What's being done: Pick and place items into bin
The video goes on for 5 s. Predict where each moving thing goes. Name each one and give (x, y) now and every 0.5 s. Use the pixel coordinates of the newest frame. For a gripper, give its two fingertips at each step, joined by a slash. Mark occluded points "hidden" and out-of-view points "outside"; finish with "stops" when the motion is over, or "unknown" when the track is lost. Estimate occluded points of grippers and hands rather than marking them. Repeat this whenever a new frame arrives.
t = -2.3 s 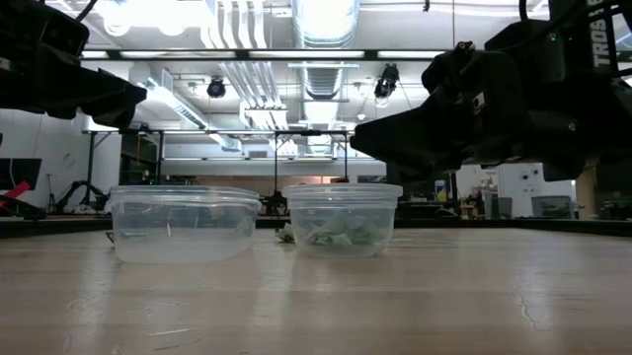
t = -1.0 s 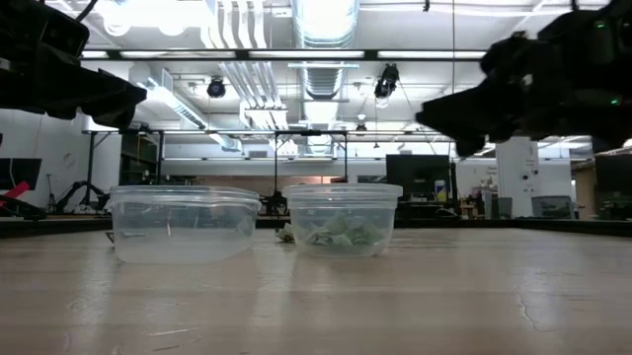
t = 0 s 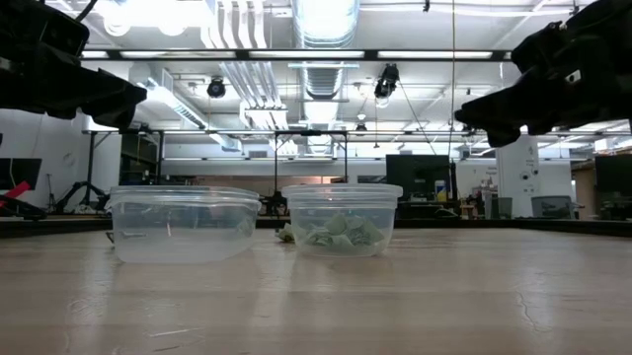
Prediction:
robot's left gripper: (144, 107)/(127, 102) (144, 107)/(127, 102) (144, 107)/(127, 102) (144, 107)/(127, 102) (144, 107)/(127, 102) (144, 107)/(127, 102) (144, 107)/(127, 102) (145, 102)/(128, 96) (149, 60)/(133, 50) (165, 63)/(149, 52) (176, 146)/(161, 139)
robot's right gripper: (459, 111)/(453, 116) (480, 113)/(474, 118) (497, 116)/(491, 121) (504, 110)/(498, 114) (504, 125)/(497, 129) (501, 115)/(495, 117) (503, 122)/(496, 126) stops

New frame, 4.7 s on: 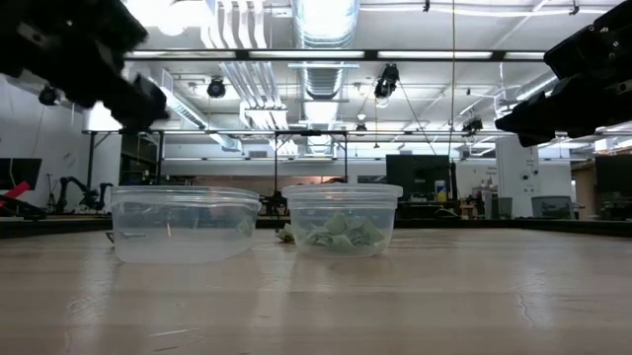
crumpled dollar bill: (126, 237) (126, 237) (126, 237) (127, 236) (130, 231) (136, 223) (143, 215) (158, 197) (187, 165) (206, 146) (211, 147)
robot's left gripper: (171, 105)/(155, 94) (159, 178)/(145, 172) (148, 211)/(137, 208) (138, 247)/(126, 249) (162, 230)/(153, 233) (157, 240)/(148, 243) (148, 241)/(148, 241) (195, 199)/(195, 200) (241, 135)/(241, 135) (221, 143)/(221, 143) (232, 141)/(227, 139)

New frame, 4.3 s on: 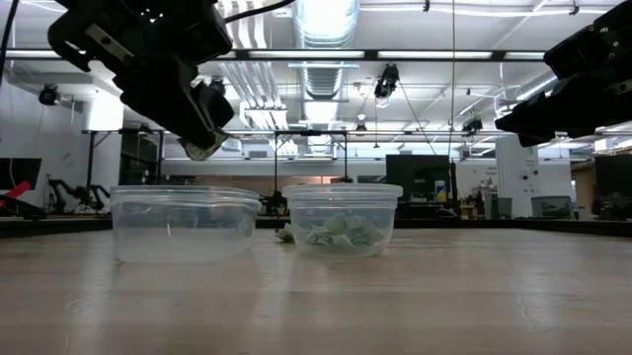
crumpled dollar bill: (203, 146) (209, 147) (215, 147) (220, 148) (221, 149) (224, 149) (235, 137) (238, 134) (225, 148) (197, 217) (191, 234)
robot's left gripper: (223, 133)/(222, 133) (225, 150)/(221, 147) (233, 141)/(229, 138) (240, 135)/(235, 132) (239, 136)/(235, 133) (242, 136)/(239, 134) (252, 124)/(248, 121) (255, 120)/(251, 117) (245, 133)/(241, 130) (241, 155)/(233, 148) (247, 162)/(228, 145)

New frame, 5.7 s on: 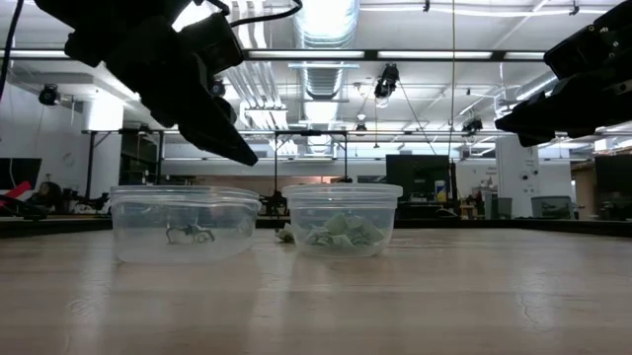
large clear plastic container: (185, 224) (185, 224) (185, 224) (185, 224) (172, 224) (152, 225) (143, 226) stops
crumpled dollar bill: (191, 234) (191, 234) (191, 234) (191, 234) (184, 235) (174, 236) stops
crumpled dollar bill: (240, 231) (240, 231) (240, 231) (240, 231) (239, 231) (238, 232) (237, 232) (236, 230) (244, 214) (260, 174) (276, 122)
robot's left gripper: (261, 149)/(246, 131) (259, 152)/(272, 136) (247, 164)/(266, 147) (237, 194)/(261, 188) (237, 218)/(262, 218) (238, 227)/(264, 229) (239, 227)/(264, 228) (248, 227)/(256, 227) (258, 222)/(258, 222) (270, 166)/(270, 166) (291, 110)/(291, 110)

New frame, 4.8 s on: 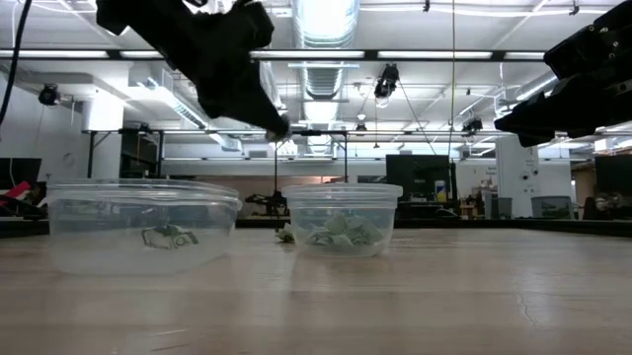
crumpled dollar bill: (278, 129) (273, 111) (230, 98) (188, 84) (169, 93) (180, 120) (183, 178) (186, 234) stops
robot's left gripper: (286, 123)/(286, 123) (286, 101)/(286, 101) (263, 64)/(263, 64) (198, 41)/(198, 41) (195, 77)/(195, 76) (205, 118)/(205, 118) (206, 113)/(205, 113) (215, 121)/(203, 107) (252, 146)/(248, 139) (288, 166)/(294, 162) (299, 203)/(306, 201)

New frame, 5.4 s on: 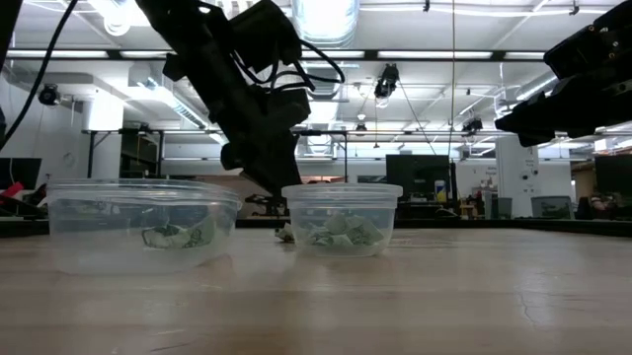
crumpled dollar bill: (290, 234) (290, 234) (290, 234) (288, 235) (293, 214) (297, 193) (267, 170) (227, 147) (197, 138) (182, 152) (167, 165)
robot's left gripper: (300, 193)/(308, 190) (300, 204)/(308, 203) (300, 229)/(309, 230) (296, 232)/(304, 232) (299, 227)/(299, 227) (305, 187)/(305, 187) (301, 141)/(301, 141) (267, 116)/(267, 116) (200, 122)/(200, 122) (185, 100)/(185, 100) (183, 101)/(183, 101)

